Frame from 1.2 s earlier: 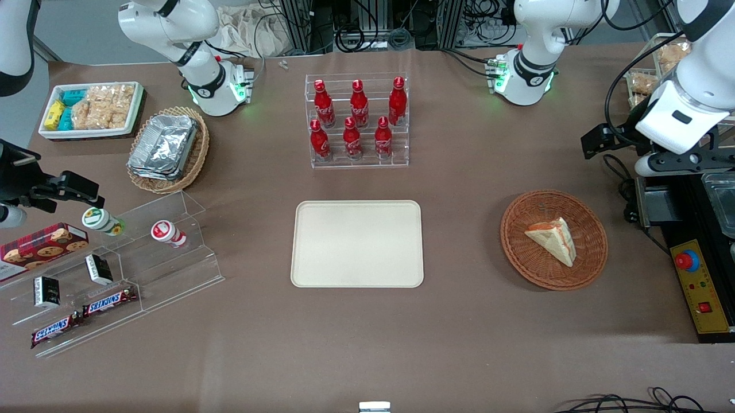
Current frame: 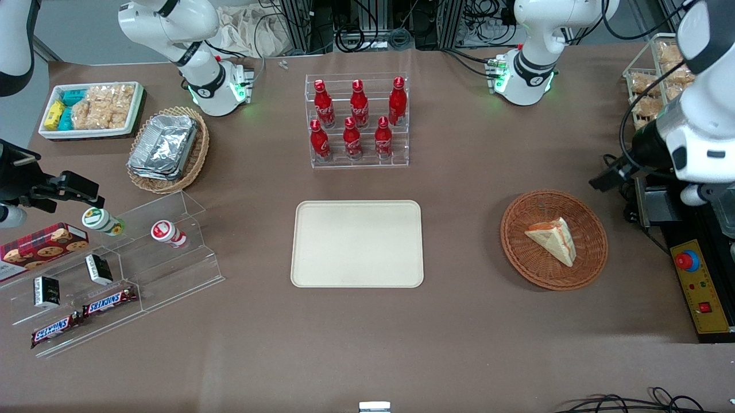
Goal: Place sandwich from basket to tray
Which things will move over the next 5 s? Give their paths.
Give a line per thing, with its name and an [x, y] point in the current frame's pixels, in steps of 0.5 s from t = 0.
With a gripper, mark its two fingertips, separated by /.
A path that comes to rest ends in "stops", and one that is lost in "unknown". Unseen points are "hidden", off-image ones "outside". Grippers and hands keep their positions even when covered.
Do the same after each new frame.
triangular sandwich: [554, 240] [554, 240] [554, 240] [554, 240] [554, 240] [561, 237] [578, 202] [514, 206] [451, 210] [408, 224] [403, 237]
gripper: [599, 192]/[629, 165] [584, 222]/[603, 193] [573, 228]/[589, 201] [560, 245]/[573, 219] [551, 246]/[562, 225] [560, 239]/[565, 230] [581, 199]/[586, 194] [522, 186]/[529, 184] [450, 191]/[457, 191] [404, 210]/[410, 210] [401, 228]/[407, 228]

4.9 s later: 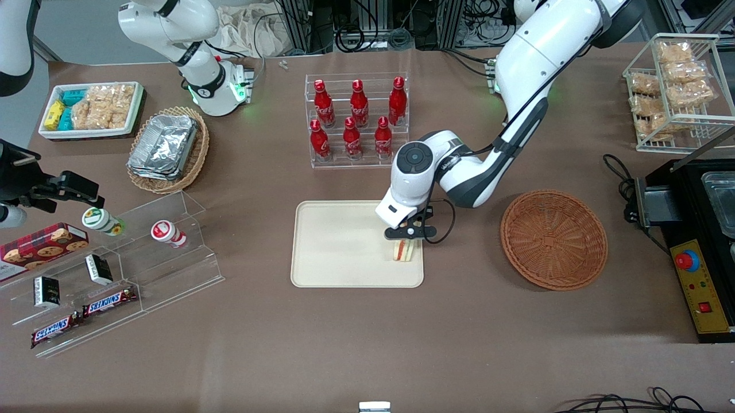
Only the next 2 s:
gripper: [401, 228]/[407, 227] [395, 230]/[414, 229] [416, 221]/[450, 212] [479, 217]/[520, 211] [576, 178]/[623, 175]

